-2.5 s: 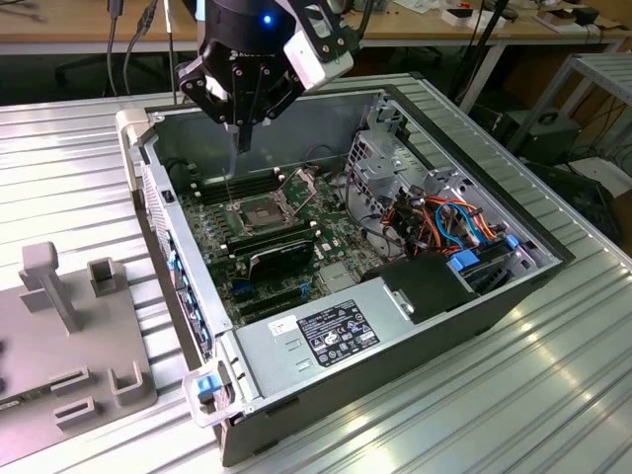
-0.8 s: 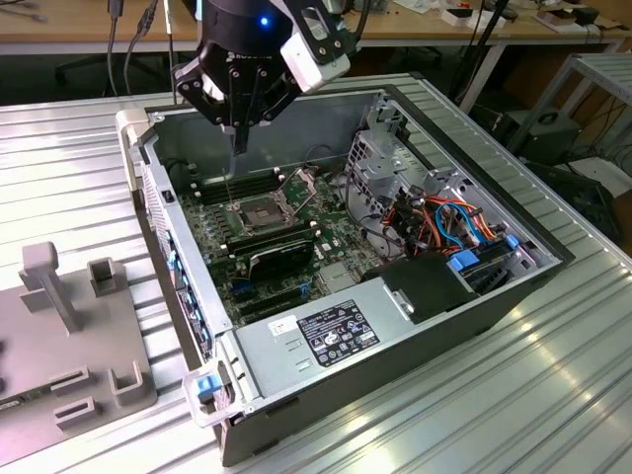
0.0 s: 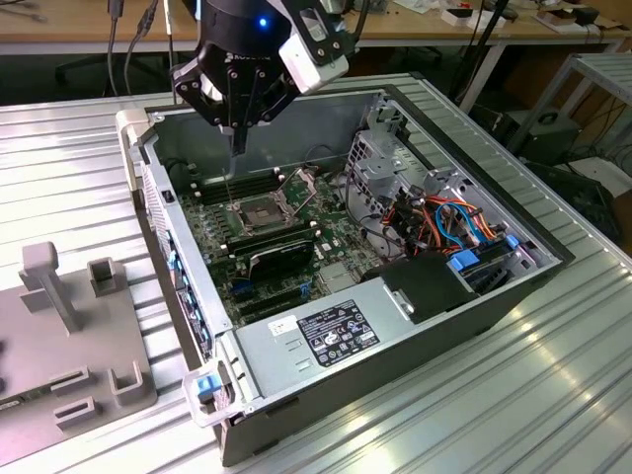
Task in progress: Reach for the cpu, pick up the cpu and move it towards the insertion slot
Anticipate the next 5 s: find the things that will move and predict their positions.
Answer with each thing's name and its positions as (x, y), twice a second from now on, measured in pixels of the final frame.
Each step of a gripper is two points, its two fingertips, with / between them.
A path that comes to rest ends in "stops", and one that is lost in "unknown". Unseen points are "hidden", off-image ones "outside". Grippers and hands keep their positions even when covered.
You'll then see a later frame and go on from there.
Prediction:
gripper: (235, 149)/(235, 149) (234, 149)/(234, 149) (233, 150)/(232, 150) (232, 150)/(231, 150) (230, 151)/(229, 151) (229, 151)/(228, 151) (228, 151)/(227, 151) (225, 151)/(225, 151) (223, 152)/(223, 152) stops

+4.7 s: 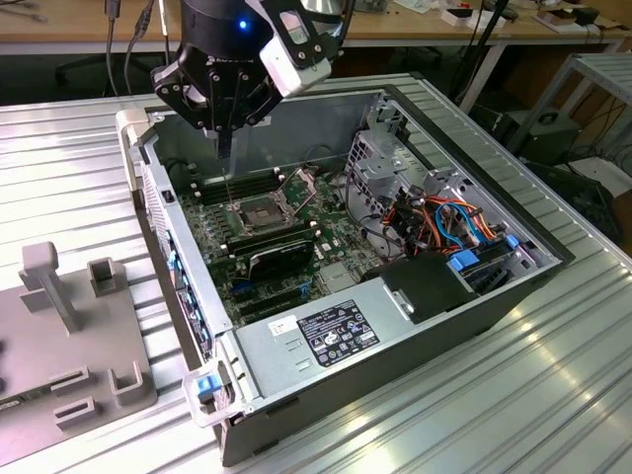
gripper: (221, 152)/(220, 152) (219, 153)/(219, 153) (218, 153)/(217, 153) (216, 154)/(216, 154) (215, 154)/(214, 154) (213, 155)/(212, 155) (211, 156)/(211, 156) (210, 156)/(210, 156) stops

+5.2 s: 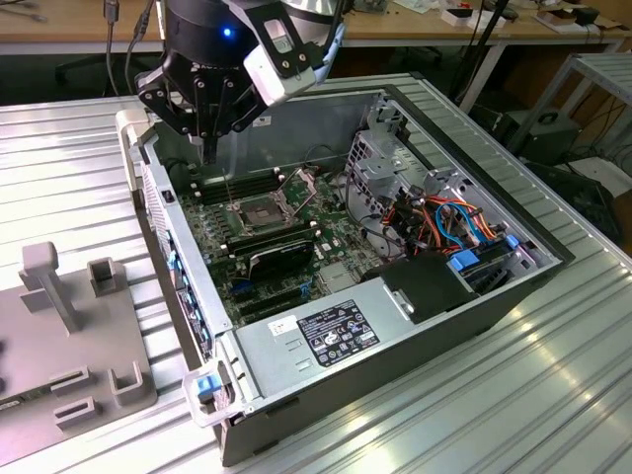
gripper: (206, 158)/(206, 158) (205, 159)/(204, 159) (204, 160)/(203, 160) (202, 160)/(202, 160) (201, 161)/(201, 161) (200, 162)/(199, 162) (198, 162)/(198, 162) (188, 164)/(187, 164) (171, 168)/(170, 168) (155, 171)/(155, 171) (146, 175)/(146, 175)

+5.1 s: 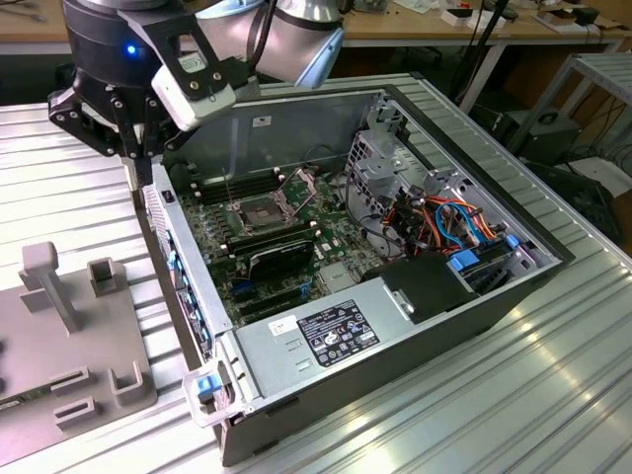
gripper: (145, 176)/(145, 176) (133, 184)/(133, 184) (107, 191)/(106, 191) (74, 200)/(74, 200) (51, 206)/(50, 206) (27, 212)/(26, 212) (1, 218)/(1, 218) outside outside outside outside

